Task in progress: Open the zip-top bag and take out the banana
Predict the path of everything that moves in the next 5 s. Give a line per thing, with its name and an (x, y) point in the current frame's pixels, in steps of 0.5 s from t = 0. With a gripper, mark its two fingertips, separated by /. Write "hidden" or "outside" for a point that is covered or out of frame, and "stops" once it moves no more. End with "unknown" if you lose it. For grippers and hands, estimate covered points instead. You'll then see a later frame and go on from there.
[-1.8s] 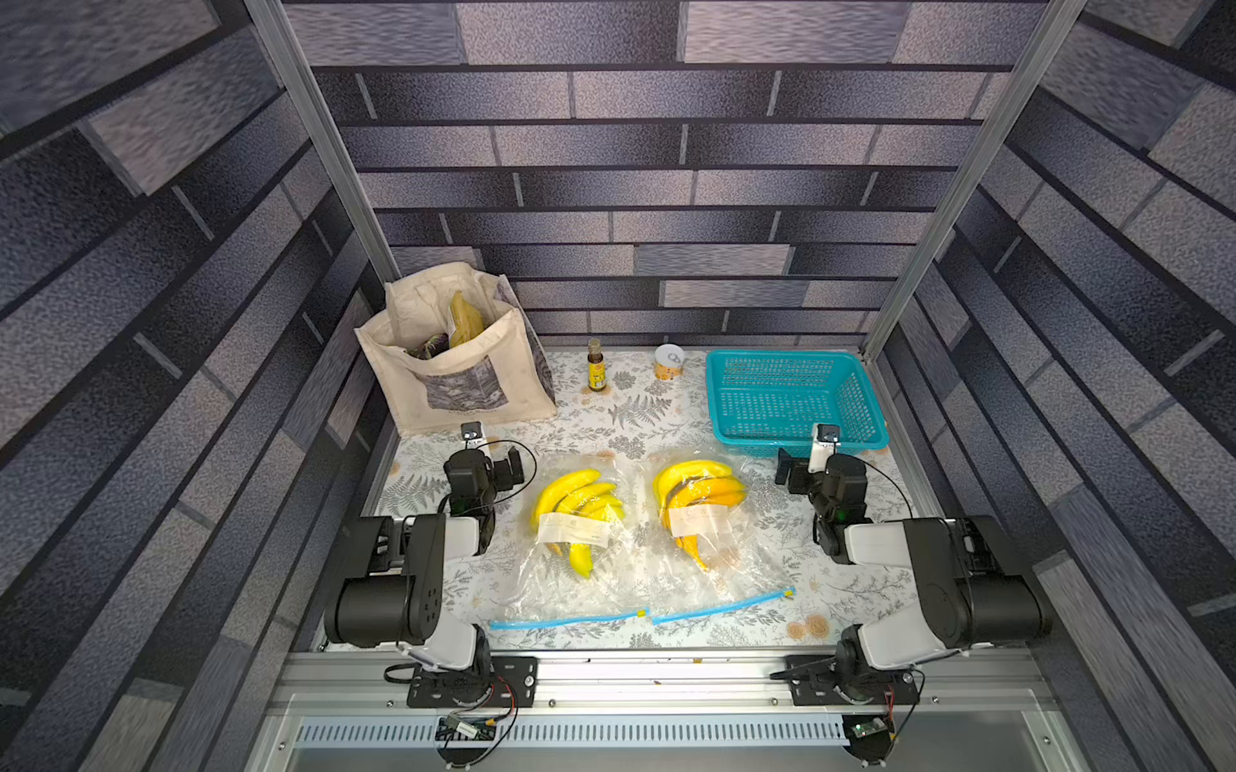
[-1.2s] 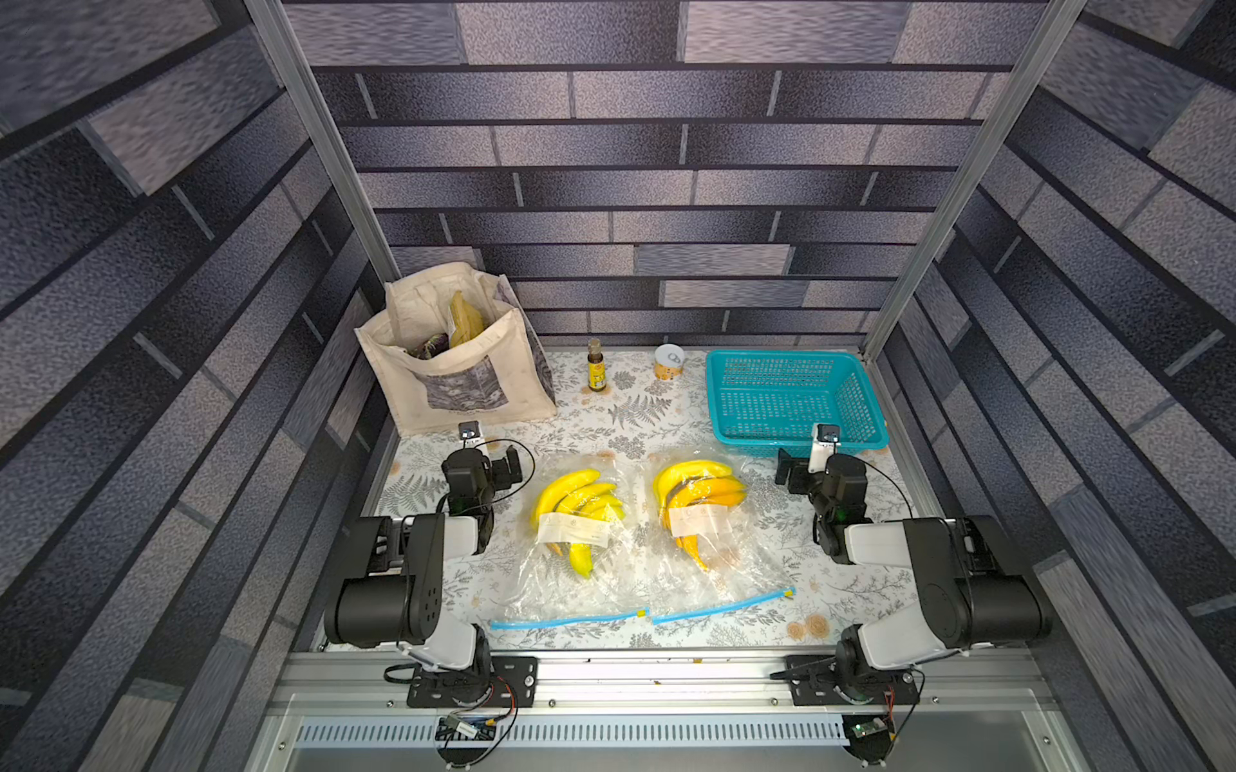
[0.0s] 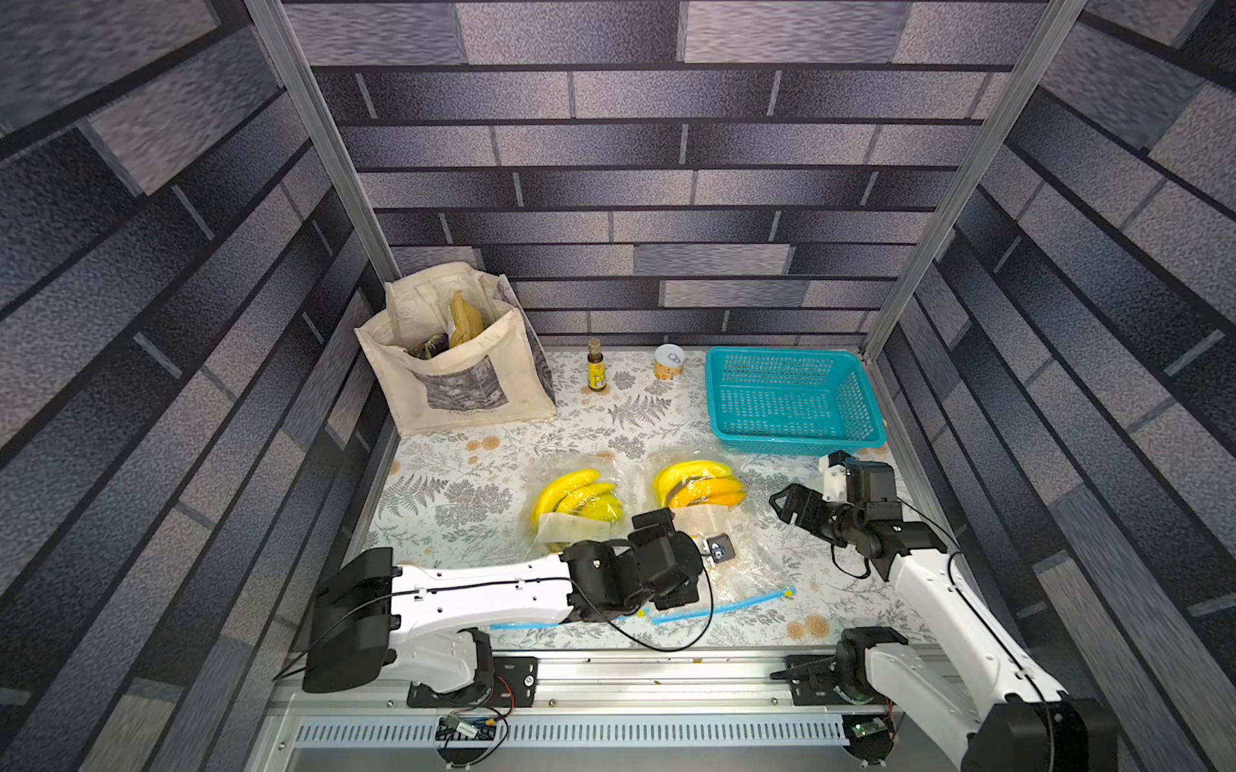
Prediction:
clear zip-top bag with blue seal: (709, 535) (709, 535) (709, 535) (706, 526) (703, 515) (700, 506) stops
robot's left gripper: (671, 515)/(690, 571) (701, 565)/(709, 619) (697, 580)/(702, 632) (694, 588)/(697, 617) (686, 567)/(686, 569) (677, 540)/(678, 541) (673, 541)/(673, 542) (671, 538)/(671, 539) (664, 529)/(667, 534) (688, 532)/(702, 570) (733, 552)/(744, 590)
robot's right gripper: (772, 499)/(807, 515) (768, 507)/(804, 526) (768, 501)/(804, 522) (770, 496)/(807, 518) (772, 494)/(809, 515) (753, 531)/(776, 553) (749, 540)/(761, 554) (748, 546)/(754, 554) (749, 551)/(749, 552) (748, 545)/(748, 546) (750, 539)/(750, 540)

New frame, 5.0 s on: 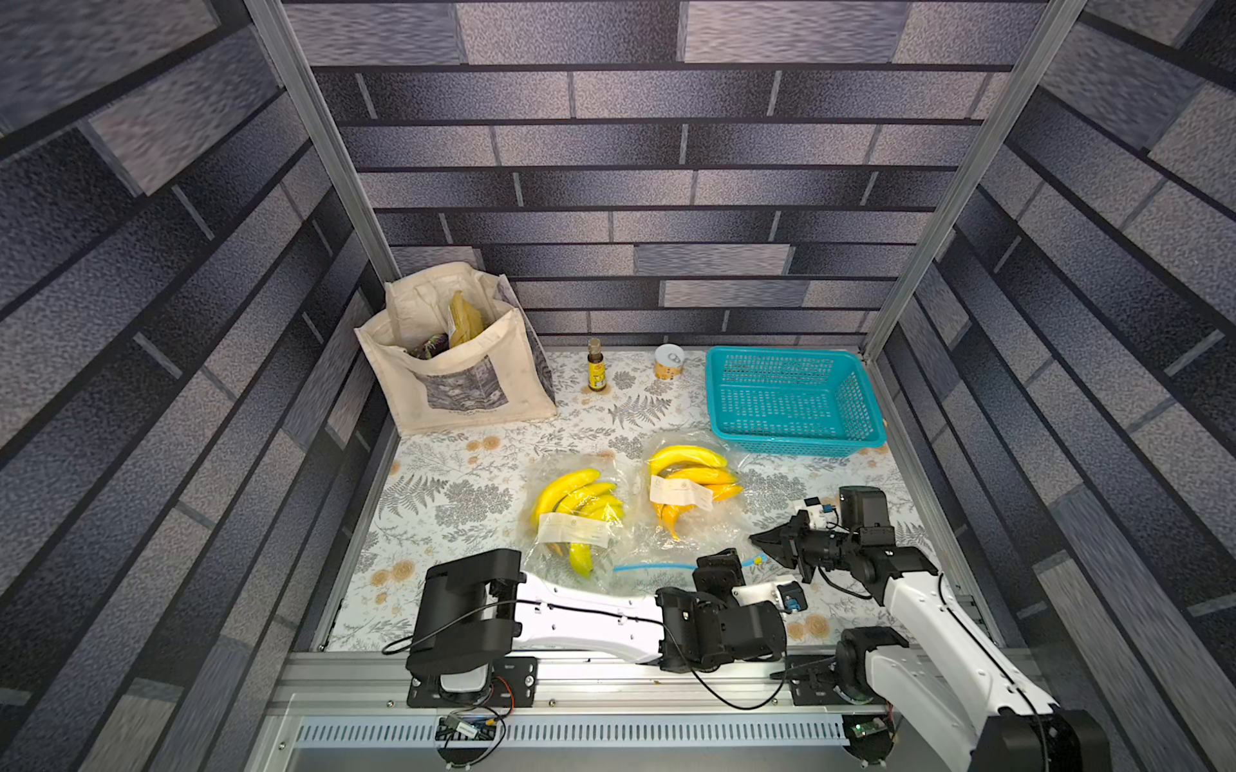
robot's left gripper: (733, 552)/(744, 590) (733, 549)/(743, 582) (727, 544)/(728, 545) (720, 533)/(720, 534) (712, 537)/(712, 538) (717, 534)/(718, 535) (723, 536)/(723, 537) (722, 540)/(723, 540) (704, 513)/(705, 514) (696, 502)/(697, 503) (687, 481)/(688, 483)
robot's right gripper: (750, 539)/(750, 540) (750, 542)/(750, 542) (750, 540)/(750, 540) (748, 539)/(750, 548) (747, 522)/(752, 542) (746, 517)/(749, 538) (739, 518)/(741, 531) (740, 508)/(745, 527) (750, 486)/(766, 499) (725, 481)/(739, 468) (715, 481)/(725, 463)

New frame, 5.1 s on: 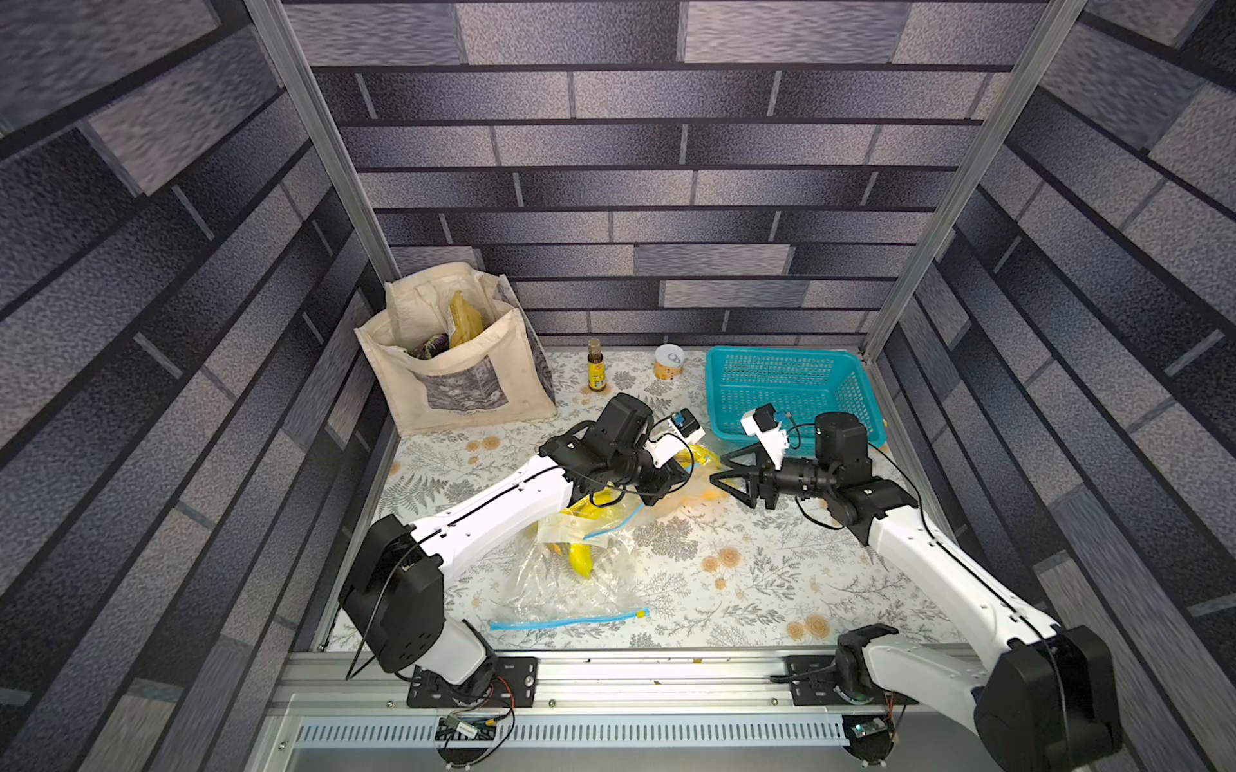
robot's left gripper: (687, 477)/(688, 478) (688, 476)/(689, 478) (687, 466)/(688, 467) (686, 462)/(687, 464) (676, 440)/(703, 469) (687, 424)/(705, 448) (687, 425)/(701, 444) (692, 431)/(702, 445) (696, 437)/(701, 444) stops
robot's right gripper: (711, 478)/(721, 460) (703, 465)/(708, 452) (699, 463)/(702, 453) (701, 459)/(701, 459) (700, 453)/(700, 453) (698, 456)/(698, 456) (698, 457)/(698, 457) (698, 457)/(698, 456) (698, 456)/(698, 456) (700, 451)/(700, 451) (703, 442)/(703, 442)

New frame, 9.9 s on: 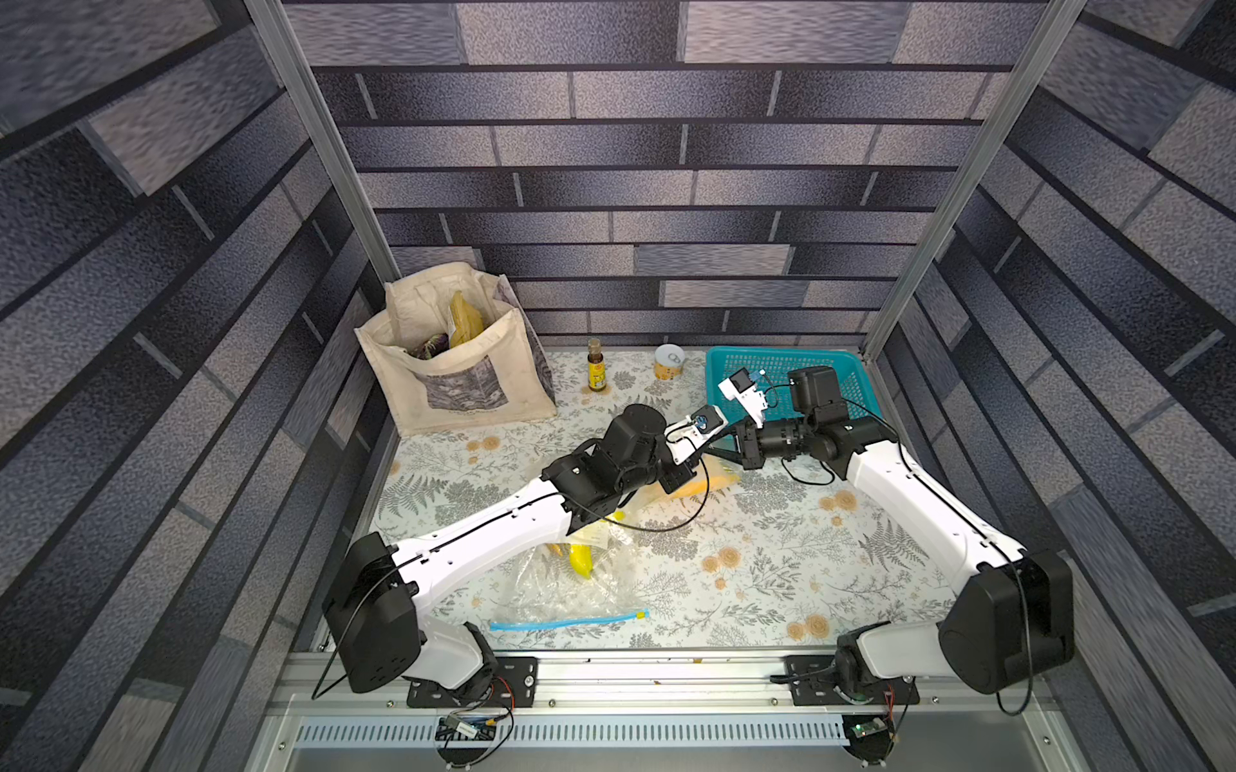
robot's left gripper: (701, 435)/(707, 445) (701, 437)/(703, 441) (697, 440)/(700, 444) (686, 445)/(688, 449) (631, 482)/(634, 486) (606, 507)/(611, 512) (610, 464)/(644, 494) (671, 455)/(693, 481) (680, 457)/(698, 481) (681, 465)/(696, 485) (677, 471)/(690, 490)
robot's right gripper: (701, 447)/(701, 446) (701, 447)/(701, 447) (703, 450)/(703, 450) (703, 447)/(703, 447) (733, 439)/(734, 439) (744, 459)/(745, 459) (751, 470)/(751, 470) stops

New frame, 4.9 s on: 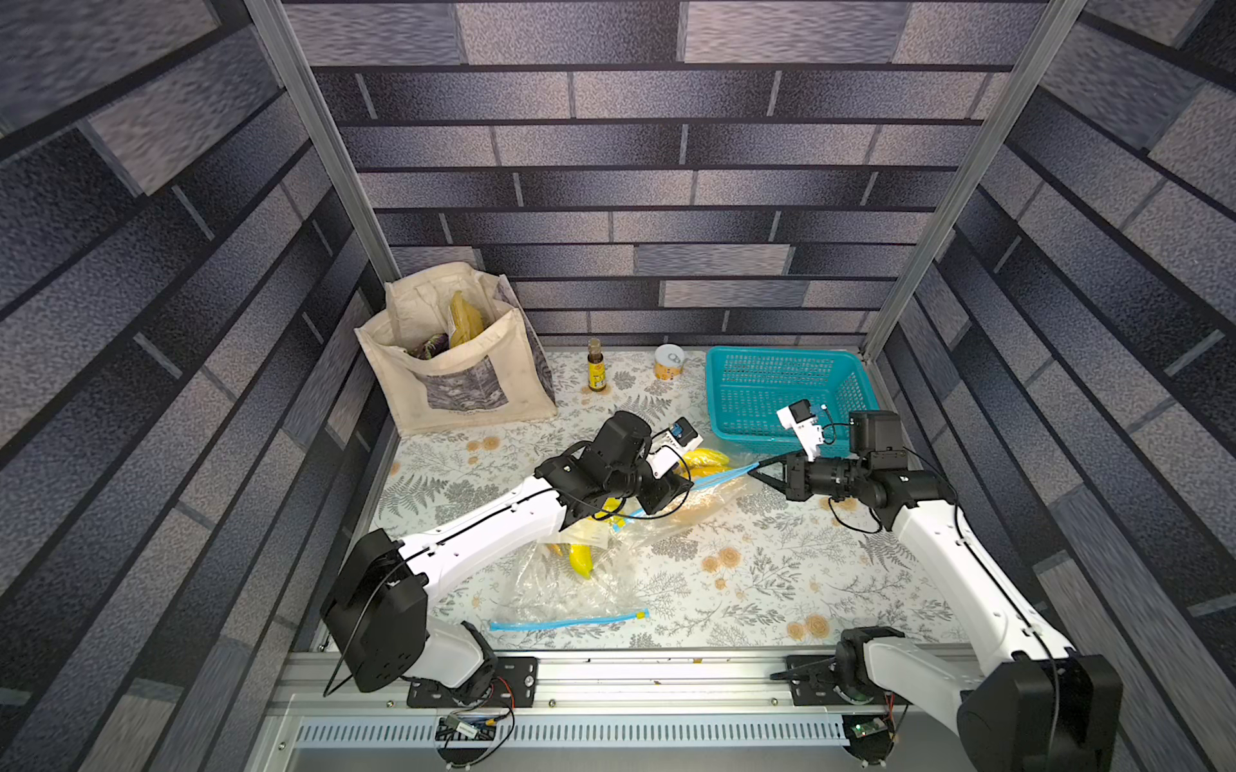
clear zip-top bag with blue seal: (693, 488) (698, 493) (709, 495) (721, 497) (728, 500) (730, 504) (730, 504) (724, 504) (719, 507) stops
robot's left gripper: (679, 467)/(692, 486) (677, 494)/(690, 514) (675, 519)/(684, 533) (690, 530)/(690, 530) (705, 525)/(706, 526) (715, 530)/(716, 530) (715, 520)/(715, 521) (708, 513)/(709, 513) (707, 528)/(707, 528) stops
robot's right gripper: (750, 469)/(750, 469) (751, 468)/(752, 468) (761, 470)/(761, 470) (774, 474)/(795, 475) (783, 507)/(798, 507) (762, 518)/(773, 518) (738, 526)/(750, 524) (723, 545)/(733, 541) (724, 550)/(737, 546) (714, 549)/(731, 542) (710, 558)/(724, 552)

